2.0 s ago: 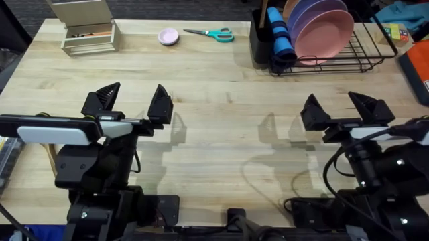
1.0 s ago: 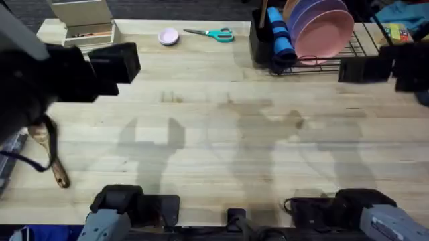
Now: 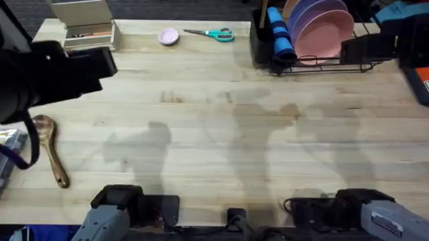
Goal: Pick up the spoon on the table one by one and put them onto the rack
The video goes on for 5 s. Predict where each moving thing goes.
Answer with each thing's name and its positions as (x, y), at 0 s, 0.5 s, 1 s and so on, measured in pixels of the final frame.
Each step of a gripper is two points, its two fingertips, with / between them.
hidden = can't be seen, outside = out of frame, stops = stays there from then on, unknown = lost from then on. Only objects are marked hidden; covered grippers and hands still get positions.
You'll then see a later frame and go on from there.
robot's left gripper: (31, 73)/(93, 61) outside/(47, 78) outside/(9, 97) outside/(16, 102) outside/(21, 113) outside/(31, 114) (20, 148)/(56, 124) (27, 161)/(61, 137) (19, 165)/(52, 139) (32, 166)/(60, 142) (46, 154)/(48, 152)

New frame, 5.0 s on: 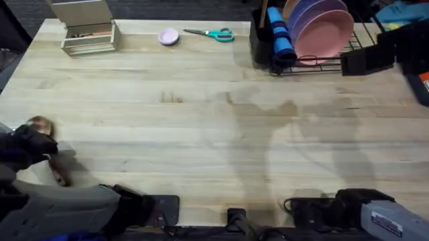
wooden spoon: (48, 149) (42, 147) (36, 102) (79, 66) (138, 43) (196, 21) (226, 14) (249, 11) (272, 9) (276, 10) (274, 12)
robot's left gripper: (46, 154)/(48, 152) (41, 151)/(41, 151) (34, 103)/(34, 103) (78, 69)/(78, 69) (126, 25)/(126, 25) (197, 18)/(197, 18) outside outside outside outside (277, 17)/(278, 17)

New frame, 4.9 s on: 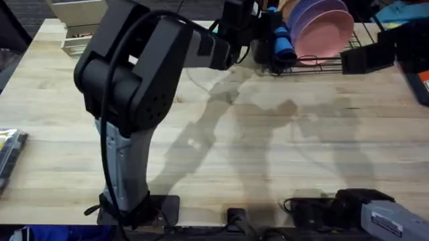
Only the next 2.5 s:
robot's left gripper: (278, 15)/(278, 15) (274, 19)/(275, 19) (272, 21)/(279, 21) (263, 20)/(285, 20) (229, 19)/(258, 21) (147, 29)/(183, 27)

